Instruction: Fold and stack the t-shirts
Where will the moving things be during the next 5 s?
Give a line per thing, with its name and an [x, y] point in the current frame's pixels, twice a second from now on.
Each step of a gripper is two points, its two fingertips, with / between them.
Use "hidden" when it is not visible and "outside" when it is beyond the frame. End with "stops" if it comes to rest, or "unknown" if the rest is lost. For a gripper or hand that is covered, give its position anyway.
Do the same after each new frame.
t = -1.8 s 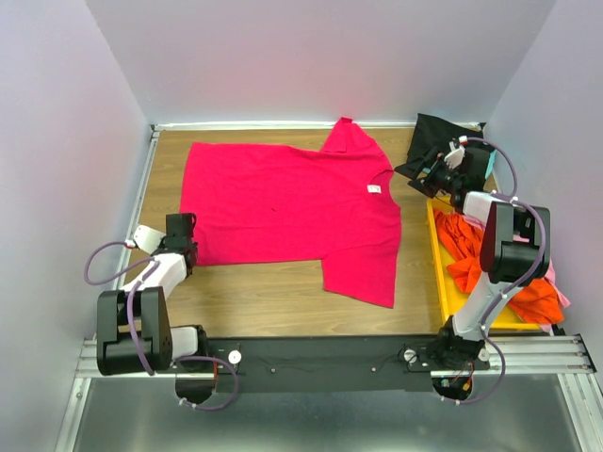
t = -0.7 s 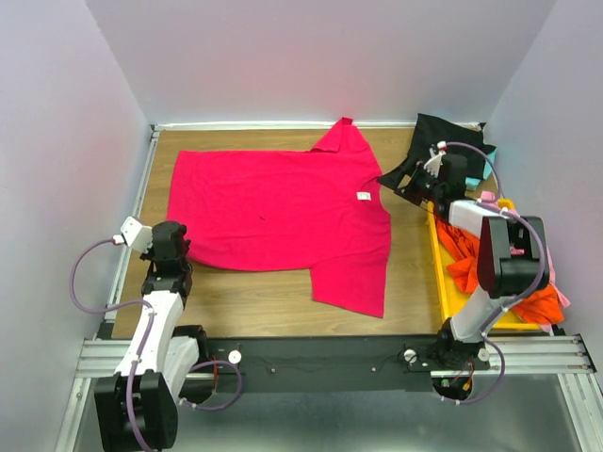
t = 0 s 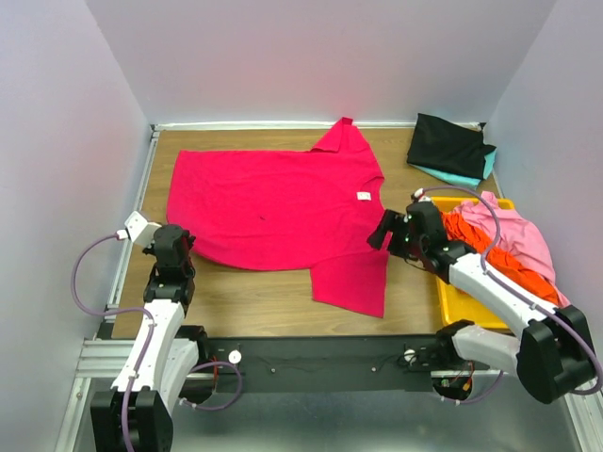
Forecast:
red t-shirt: [292, 213] [292, 213] [292, 213] [292, 213] [292, 213] [293, 215] [293, 214] [286, 207] [284, 202] [286, 198] [288, 195]
robot's left gripper: [175, 229]/[175, 229] [174, 227]/[175, 227] [177, 226]/[177, 226] [178, 226]/[178, 226] [177, 226]/[177, 226] [175, 228]/[175, 228] [173, 229]/[173, 229] [186, 231]/[186, 230] [186, 228]/[187, 228] [180, 217]/[180, 216] [178, 213]/[178, 213]
robot's right gripper: [369, 240]/[393, 248] [355, 296]/[381, 301] [367, 301]/[393, 307] [372, 306]/[388, 310] [378, 308]/[378, 308] [378, 307]/[378, 307] [377, 279]/[377, 279] [369, 225]/[369, 225] [361, 189]/[361, 189] [356, 171]/[356, 171] [363, 164]/[363, 164]

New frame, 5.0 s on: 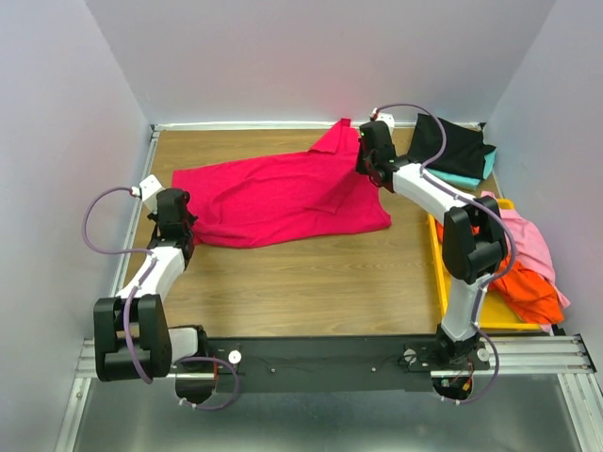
red t-shirt: [288, 195] [288, 194] [288, 193] [288, 193] [289, 193] [298, 194] [308, 195] [309, 195] stops
robot's left gripper: [178, 213]/[178, 213] [177, 203]/[180, 202] [170, 215]/[194, 198] [164, 218]/[186, 198] [164, 220]/[185, 199] [164, 221]/[185, 200] [180, 228]/[200, 210] [197, 247]/[212, 233] [206, 258]/[221, 248] [220, 251]/[220, 251] [221, 245]/[221, 245]
robot's right gripper: [363, 164]/[363, 164] [363, 162]/[363, 162] [366, 187]/[391, 191] [378, 209]/[399, 214] [389, 218]/[393, 219] [396, 217]/[396, 217] [414, 206]/[414, 206] [412, 205]/[412, 205] [410, 203]/[410, 203] [411, 202]/[411, 202] [420, 200]/[420, 200]

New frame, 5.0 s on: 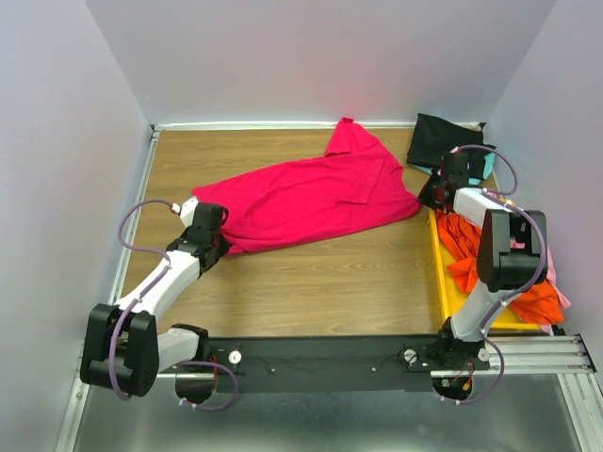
red t-shirt: [313, 196] [321, 200] [323, 206] [325, 211] [327, 213] [329, 213] [330, 215] [328, 219] [327, 219] [328, 216] [327, 214]
yellow plastic bin: [481, 264] [485, 264] [489, 264] [491, 265] stops
light pink t-shirt: [516, 239] [520, 240] [524, 242] [526, 243] stops
robot's left gripper: [222, 247]/[222, 247] [236, 255]/[236, 255] [244, 274]/[244, 274] [254, 293]/[254, 293] [255, 295]/[255, 295] [255, 298]/[255, 298] [251, 293]/[274, 300] [271, 256]/[300, 256] [251, 236]/[277, 228] [247, 231]/[272, 222] [243, 206]/[268, 198]
robot's right gripper: [420, 200]/[420, 200] [424, 200]/[424, 200] [429, 200]/[429, 200] [431, 199]/[431, 199] [432, 198]/[432, 198] [432, 198]/[432, 198] [433, 198]/[433, 198] [432, 198]/[432, 198] [432, 198]/[432, 198] [435, 200]/[435, 200] [434, 200]/[442, 206]

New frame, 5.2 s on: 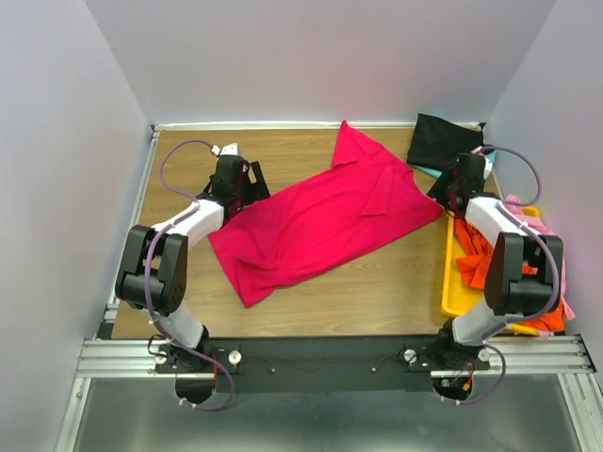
robot's left gripper: [239, 196]/[266, 189] [219, 200]/[248, 193] [219, 202]/[249, 195] [219, 202]/[248, 195] [220, 204]/[249, 197] [219, 205]/[249, 198] [220, 207]/[249, 199] [220, 207]/[249, 200] [225, 210]/[253, 204] [223, 214]/[251, 205] [206, 211]/[233, 198]
robot's right gripper: [431, 193]/[445, 202] [380, 208]/[388, 211] [381, 210]/[388, 213] [383, 211]/[386, 213] [382, 202]/[382, 202] [368, 190]/[368, 190] [357, 189]/[357, 189] [349, 189]/[349, 189] [340, 187]/[362, 191] [322, 191]/[346, 191] [277, 207]/[299, 199]

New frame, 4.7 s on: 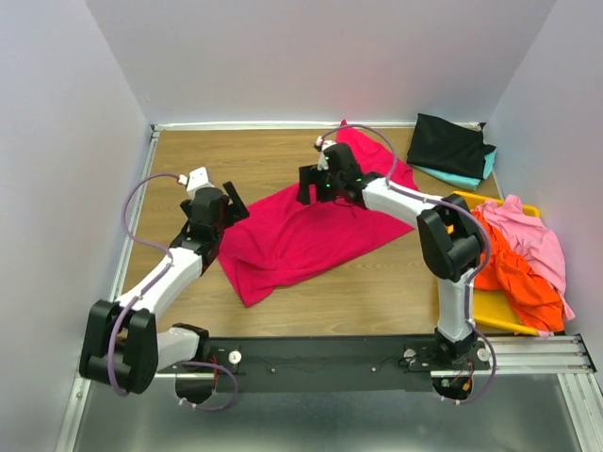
red t-shirt: [327, 213] [326, 213] [324, 209] [319, 202] [323, 194] stops
robot's left gripper: [214, 213]/[241, 202] [204, 212]/[231, 199] [203, 212]/[230, 198] [202, 216]/[229, 203] [200, 222]/[227, 208] [204, 228]/[228, 215] [210, 218]/[230, 209] [214, 219]/[228, 214] [222, 216]/[222, 216] [216, 213]/[216, 213] [212, 222]/[212, 222]
robot's right gripper: [299, 198]/[322, 193] [270, 216]/[292, 207] [260, 207]/[281, 198] [256, 195]/[280, 187] [267, 177]/[290, 174] [268, 162]/[291, 159] [299, 181]/[323, 179] [338, 184]/[362, 186] [341, 186]/[365, 188] [362, 195]/[385, 201] [371, 188]/[393, 197]

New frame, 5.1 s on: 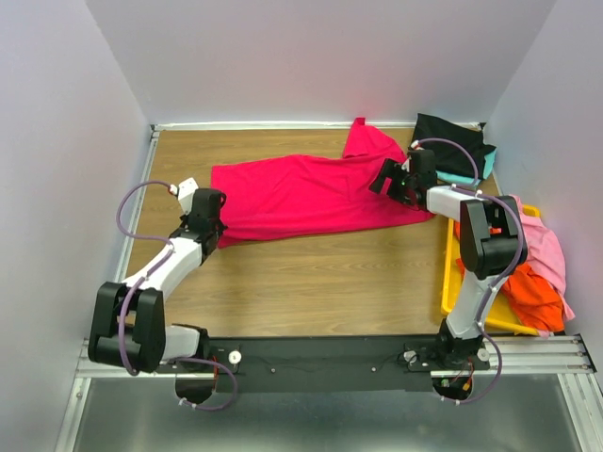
robot's left gripper: [211, 225]/[211, 225] [204, 238]/[213, 232] [208, 229]/[226, 218] [227, 232]/[241, 226] [232, 239]/[246, 233] [231, 240]/[245, 234] [239, 246]/[253, 241] [230, 229]/[244, 221] [220, 236]/[231, 228] [222, 238]/[227, 235] [222, 231]/[222, 231]

